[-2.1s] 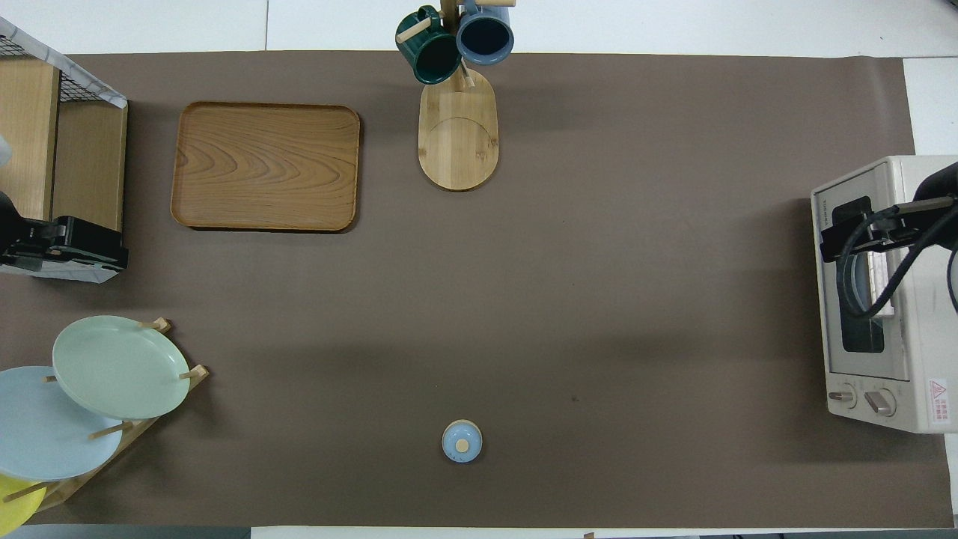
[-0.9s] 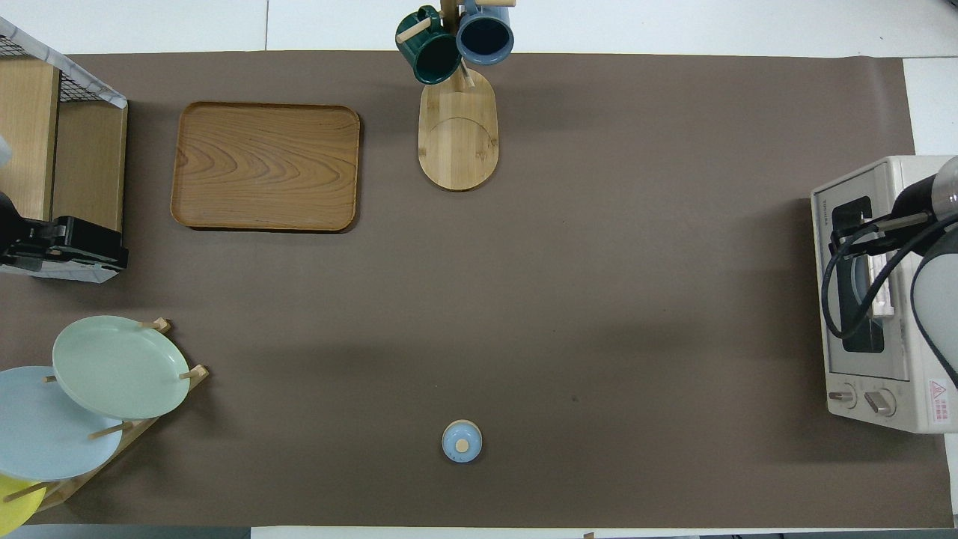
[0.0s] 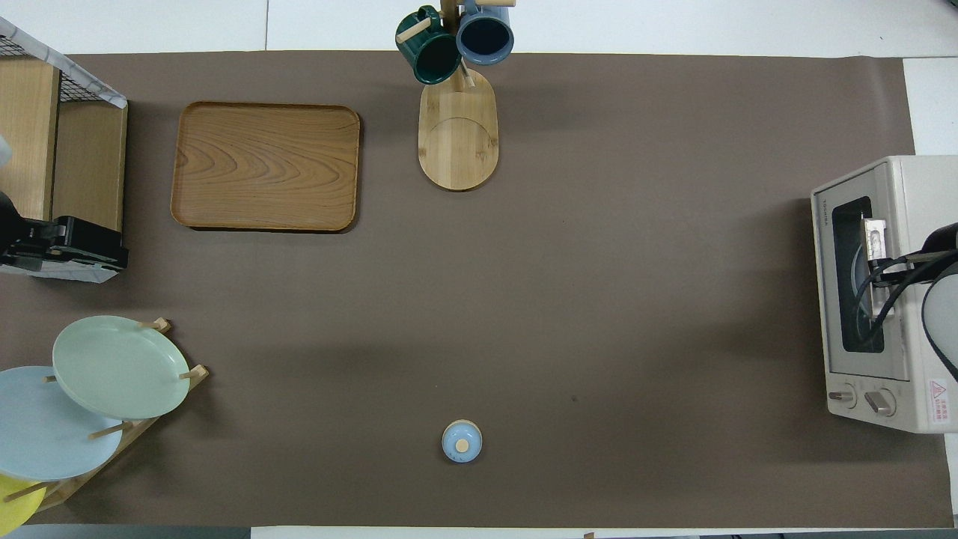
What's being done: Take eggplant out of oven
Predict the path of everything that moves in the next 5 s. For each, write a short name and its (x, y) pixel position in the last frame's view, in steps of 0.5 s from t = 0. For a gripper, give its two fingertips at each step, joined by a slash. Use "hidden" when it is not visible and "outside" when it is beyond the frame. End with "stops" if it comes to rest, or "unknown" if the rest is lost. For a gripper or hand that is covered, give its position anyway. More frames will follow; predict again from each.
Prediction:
toaster oven door: (861, 273) (852, 273) (812, 275) (779, 279) stops
light blue plate: hidden hidden hidden hidden hidden hidden hidden (838, 270) (812, 261) (711, 271) (566, 295)
dark purple eggplant: hidden hidden hidden hidden hidden hidden hidden hidden (805, 241) hidden (588, 290)
robot's right gripper: (879, 278)/(879, 278) (864, 283)/(863, 283) (791, 285)/(790, 285) (723, 280)/(723, 280) (716, 279)/(715, 279) (733, 270)/(727, 271) (793, 270)/(756, 274) (790, 277)/(766, 282) (781, 283)/(777, 284) (664, 281)/(662, 281) (496, 310)/(494, 310)

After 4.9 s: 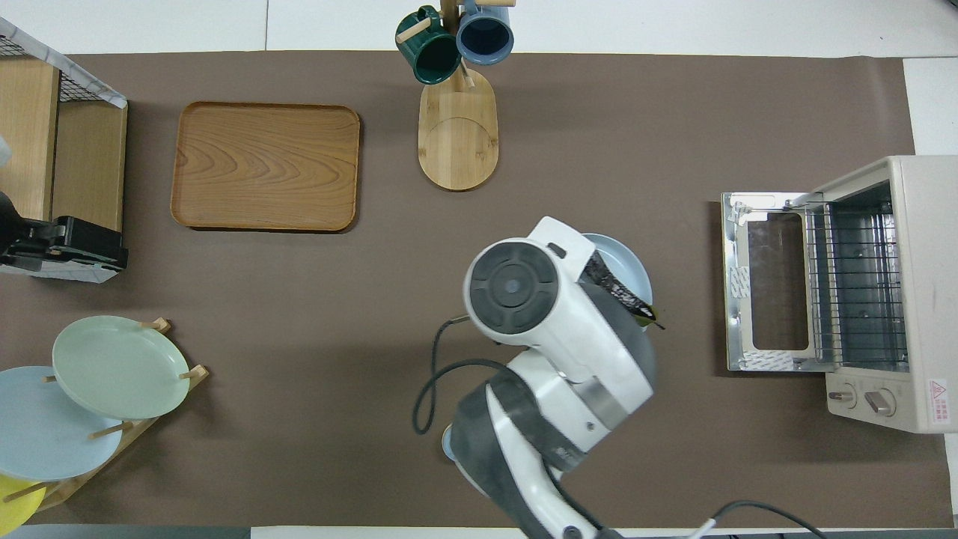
toaster oven door: (772, 281) (772, 281) (772, 281) (772, 281) (772, 281) (772, 281) (772, 281) (780, 279) (818, 274) (828, 273) (830, 273)
light blue plate: (594, 290) (469, 308) (439, 301) stops
dark purple eggplant: (617, 287) (488, 297) (453, 291) (436, 307) stops
robot's left gripper: (116, 257)/(34, 260) (116, 257)/(34, 260) (116, 257)/(34, 260) (119, 257)/(37, 260) (121, 258)/(39, 260) (136, 268)/(54, 269) (203, 287)/(124, 299) (299, 299)/(235, 332) (385, 276)/(348, 325) (405, 264)/(377, 311) (428, 268)/(403, 311)
robot's right gripper: (534, 309)/(533, 309) (416, 318)/(415, 318) (388, 306)/(380, 307) (469, 269)/(458, 271) (648, 280)/(647, 281) (690, 289)/(690, 289) (711, 292)/(711, 292) (723, 291)/(722, 291) (808, 280)/(807, 280) (861, 291)/(857, 293) (819, 286)/(818, 286)

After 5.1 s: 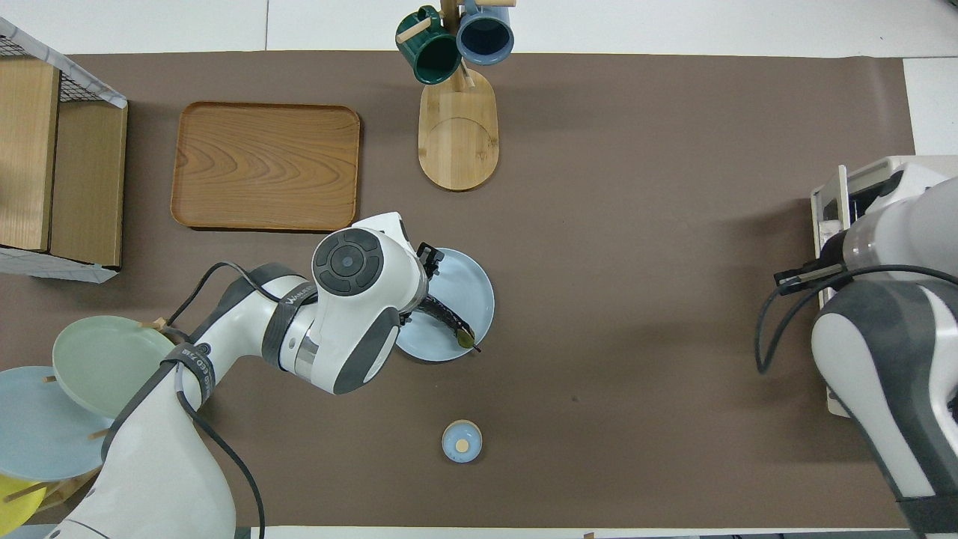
toaster oven door: (831, 273) (832, 273) (850, 273) (861, 273) stops
dark purple eggplant: (431, 311) (436, 310) (424, 299) (364, 265) (304, 224) (284, 199) (284, 193) (280, 187) stops
robot's left gripper: (430, 269)/(405, 312) (426, 280)/(413, 303) (421, 277)/(410, 295) (336, 228)/(319, 242) (294, 197)/(274, 207) (289, 165)/(271, 173) (292, 166)/(274, 172) (291, 160)/(269, 167) (264, 135)/(211, 151) (159, 150)/(88, 172) (137, 225)/(58, 241)
robot's right gripper: (795, 282)/(794, 282) (792, 290)/(791, 290) (853, 282)/(852, 282) (881, 277)/(879, 278) (912, 273)/(854, 290) (927, 263)/(849, 277) (929, 251)/(850, 260) (952, 249)/(871, 254) outside/(879, 256) stops

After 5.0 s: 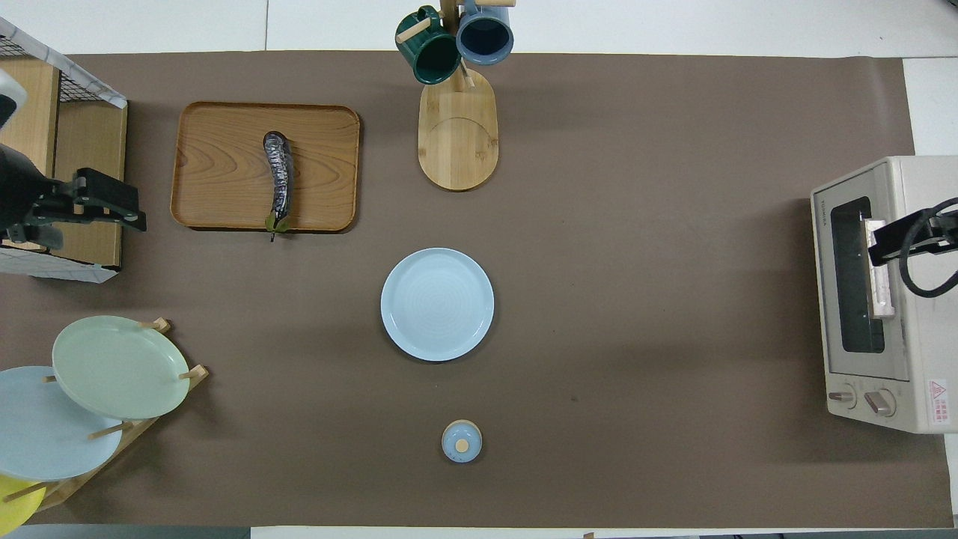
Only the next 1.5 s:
robot's left gripper: (134, 219)/(55, 235) (138, 250)/(59, 265) (121, 249)/(40, 265) (119, 252)/(36, 262)

